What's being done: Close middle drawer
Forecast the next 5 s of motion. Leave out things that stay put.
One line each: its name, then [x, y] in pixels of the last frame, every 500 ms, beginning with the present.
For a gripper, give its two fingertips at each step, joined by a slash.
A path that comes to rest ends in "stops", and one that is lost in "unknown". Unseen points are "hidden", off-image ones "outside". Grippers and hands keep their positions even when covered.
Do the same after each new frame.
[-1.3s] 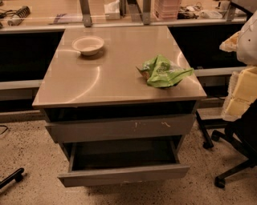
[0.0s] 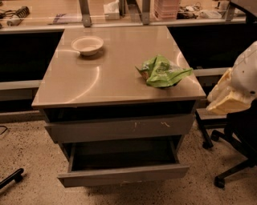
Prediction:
robot gripper: [208, 99]/[208, 109] [186, 132]/[185, 139] [173, 153]/[172, 158] [164, 167]/[164, 171] [156, 181]/[156, 185] [154, 187]/[154, 192] [151, 197]/[152, 202] [152, 198]/[153, 202] [152, 195]/[153, 199] [152, 189]/[153, 194] [152, 185]/[153, 189]

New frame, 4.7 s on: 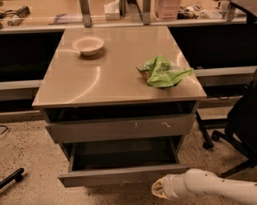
gray drawer: [124, 163] [124, 163] [124, 162] [123, 160] [123, 158] [123, 153] [123, 150] [123, 147] stops
robot gripper: [152, 187]/[153, 192] [152, 183]/[153, 187] [151, 179]/[152, 183] [150, 175]/[150, 178] [149, 170]/[149, 173] [149, 164]/[149, 168] [148, 160]/[148, 164] [148, 156]/[147, 160] [147, 155]/[147, 159] [149, 159]/[149, 164] [154, 168]/[154, 173]

